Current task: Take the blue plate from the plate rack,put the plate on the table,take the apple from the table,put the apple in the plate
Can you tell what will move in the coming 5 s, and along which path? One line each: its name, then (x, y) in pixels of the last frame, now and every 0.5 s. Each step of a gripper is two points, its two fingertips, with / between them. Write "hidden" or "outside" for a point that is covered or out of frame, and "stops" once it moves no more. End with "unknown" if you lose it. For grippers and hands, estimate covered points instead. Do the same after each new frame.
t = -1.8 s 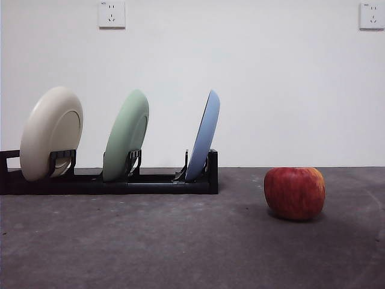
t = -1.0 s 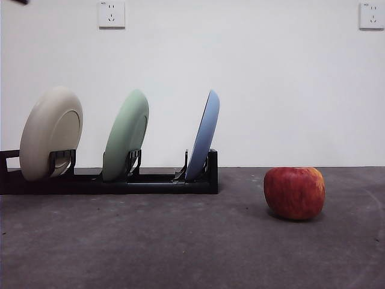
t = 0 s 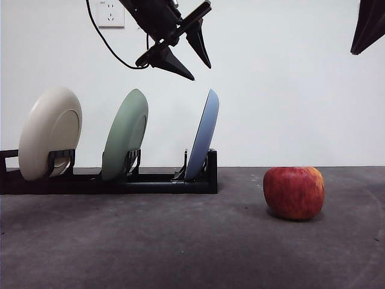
blue plate: (203, 135) (203, 135) (203, 134) (196, 85) (230, 8) (136, 3) (116, 76) (141, 182) (148, 219) stops
left gripper: (194, 80)/(211, 68) (203, 105)/(219, 94) (214, 95)/(220, 94) (211, 46)/(217, 45) outside outside (157, 101)/(162, 107) (168, 185)/(173, 192) (169, 214)/(184, 228) (165, 198)/(188, 219) outside
right gripper: (351, 52)/(356, 55) (353, 53)/(357, 55) (357, 55)/(362, 57) (357, 55)/(362, 57) (362, 57)/(367, 59) (369, 59)/(374, 62) (371, 60)/(377, 63) (371, 60)/(377, 63) (369, 60)/(377, 63) (326, 79)/(360, 89) (259, 151)/(320, 162)

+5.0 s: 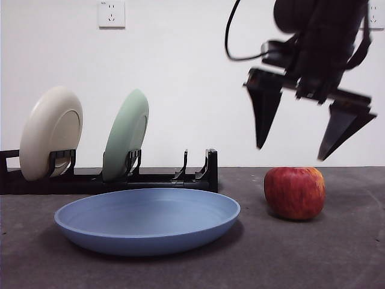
red apple: (294, 193) (293, 192) (250, 150) (179, 107) (158, 170) (147, 196) (142, 198) stops
right gripper: (259, 149)/(320, 160) (260, 195)/(324, 200) (218, 152)/(277, 159) (146, 109)/(205, 120) (123, 178)/(188, 175) (108, 210)/(183, 202) (127, 141)/(205, 143) outside outside outside outside

